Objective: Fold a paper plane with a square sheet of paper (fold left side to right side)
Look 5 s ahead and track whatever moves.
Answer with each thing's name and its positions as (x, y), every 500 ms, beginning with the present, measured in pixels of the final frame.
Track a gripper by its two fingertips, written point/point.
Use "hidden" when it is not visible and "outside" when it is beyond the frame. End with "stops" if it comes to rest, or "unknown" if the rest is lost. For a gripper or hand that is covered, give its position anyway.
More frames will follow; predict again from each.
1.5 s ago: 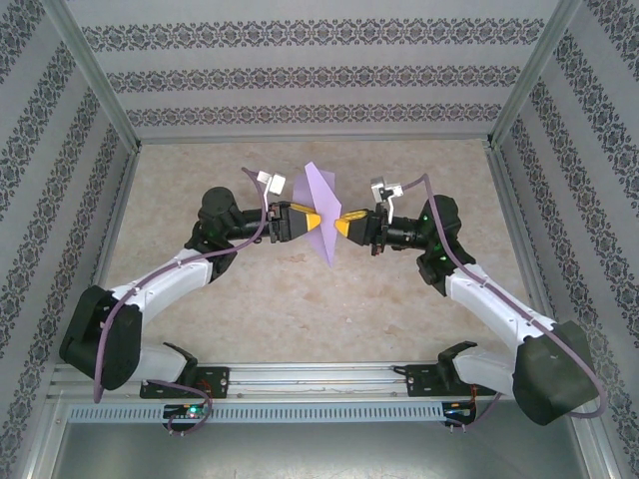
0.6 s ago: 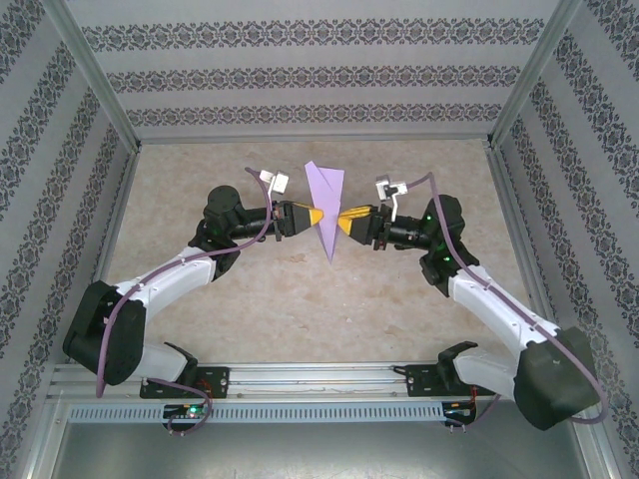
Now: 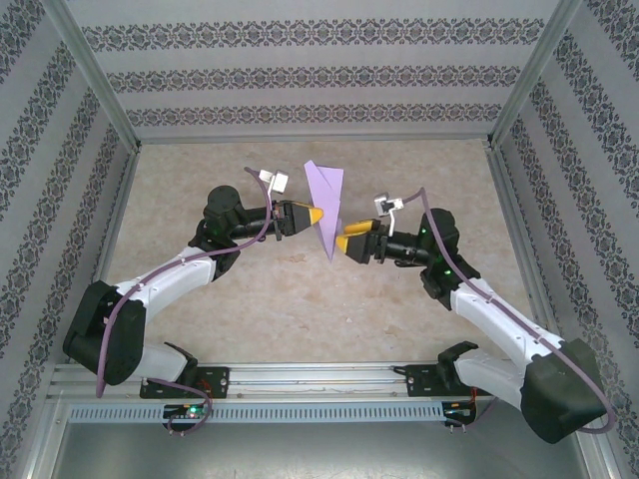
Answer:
purple folded paper: (326, 204) (329, 206) (333, 208) (337, 217) (342, 248) (345, 258) (345, 258) (345, 259) (345, 259) (343, 260) (326, 264)
robot's left gripper: (322, 212)/(322, 212) (322, 212)/(322, 212) (317, 209)/(320, 212) (261, 199)/(277, 207) (223, 206)/(245, 207) (229, 211)/(251, 212) (259, 229)/(276, 226) (306, 255)/(320, 250) (328, 250)/(333, 248) (332, 246)/(332, 246) (317, 250)/(317, 250)
robot's right gripper: (337, 239)/(345, 231) (326, 230)/(331, 225) (334, 224)/(334, 224) (348, 234)/(348, 234) (354, 258)/(355, 257) (337, 279)/(349, 271) (353, 261)/(377, 258) (383, 249)/(409, 261) (384, 254)/(409, 267) (384, 255)/(408, 267) (368, 255)/(388, 262)

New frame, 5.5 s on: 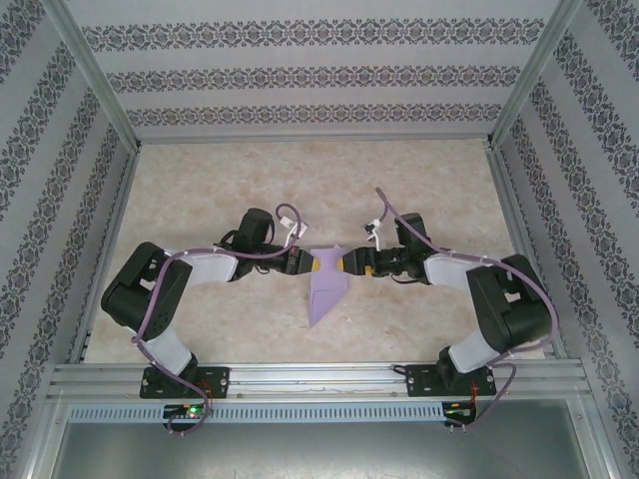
purple folded paper: (329, 280) (329, 280) (328, 279) (329, 277) (333, 277) (333, 276) (334, 278) (333, 278) (338, 277) stops
robot's left gripper: (318, 265)/(318, 265) (319, 266)/(319, 266) (310, 262)/(315, 264) (313, 275)/(323, 284) (335, 298)/(344, 313) (323, 296)/(330, 308) (323, 296)/(325, 299) (325, 302)/(325, 302) (336, 297)/(336, 297) (340, 294)/(340, 294) (339, 288)/(339, 288)
robot's right gripper: (338, 265)/(350, 267) (335, 264)/(340, 265) (340, 257)/(340, 257) (345, 257)/(345, 257) (346, 258)/(346, 258) (346, 259)/(346, 259) (346, 259)/(346, 259) (368, 247)/(375, 253) (381, 260)/(390, 266) (371, 262)/(380, 268) (355, 260)/(363, 265)

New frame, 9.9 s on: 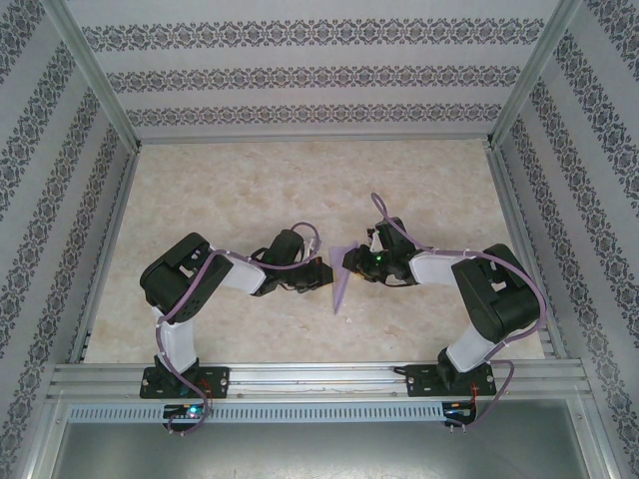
robot's left gripper: (334, 279)/(335, 279) (334, 279)/(334, 279) (334, 279)/(334, 279) (334, 279)/(334, 279) (334, 279)/(334, 279) (334, 279)/(334, 279) (334, 279)/(334, 279) (323, 277)/(328, 275) (330, 268)/(333, 268) (339, 287)/(342, 286) (336, 294)/(338, 293)

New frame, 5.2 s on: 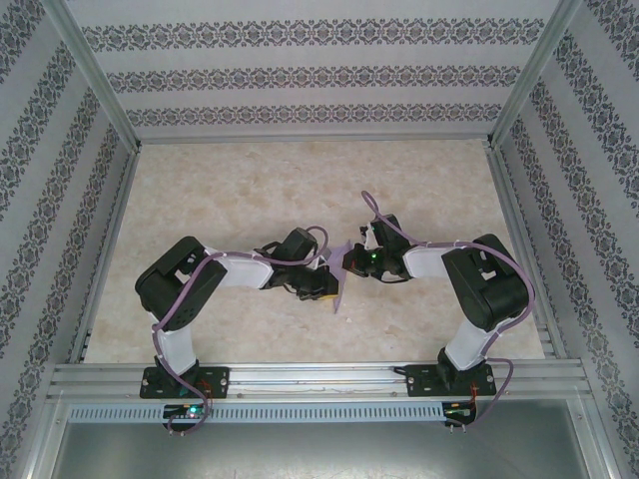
robot's left gripper: (337, 295)/(339, 294) (338, 298)/(340, 298) (338, 299)/(340, 299) (336, 301)/(336, 301) (336, 301)/(336, 301) (335, 301)/(335, 301) (335, 302)/(335, 302) (335, 302)/(335, 302) (335, 300)/(335, 300) (324, 290)/(324, 290) (323, 289)/(323, 289)
robot's right gripper: (342, 267)/(342, 267) (342, 267)/(342, 267) (362, 253)/(362, 253) (353, 266)/(353, 266) (340, 271)/(340, 271) (338, 271)/(338, 271) (346, 259)/(346, 259) (353, 246)/(353, 246) (365, 230)/(365, 230) (348, 260)/(348, 260) (332, 263)/(332, 263)

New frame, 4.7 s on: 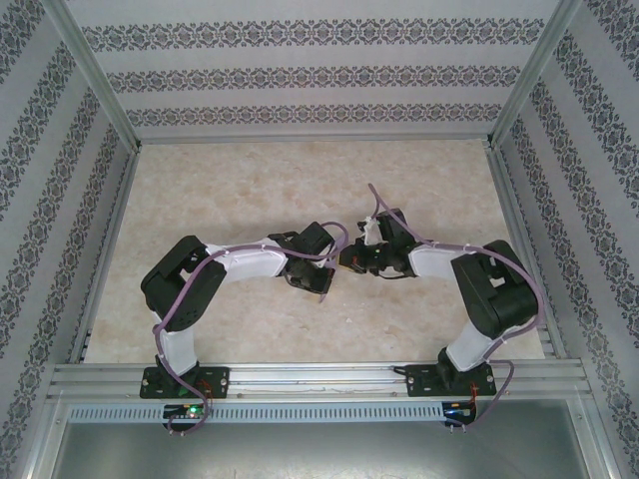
robot's right gripper: (337, 262)/(337, 262) (329, 267)/(329, 267) (329, 271)/(329, 271) (329, 272)/(329, 272) (329, 272)/(329, 272) (328, 272)/(328, 272) (328, 272)/(328, 272) (328, 272)/(328, 272) (328, 272)/(328, 272) (329, 268)/(329, 268) (324, 275)/(324, 275)

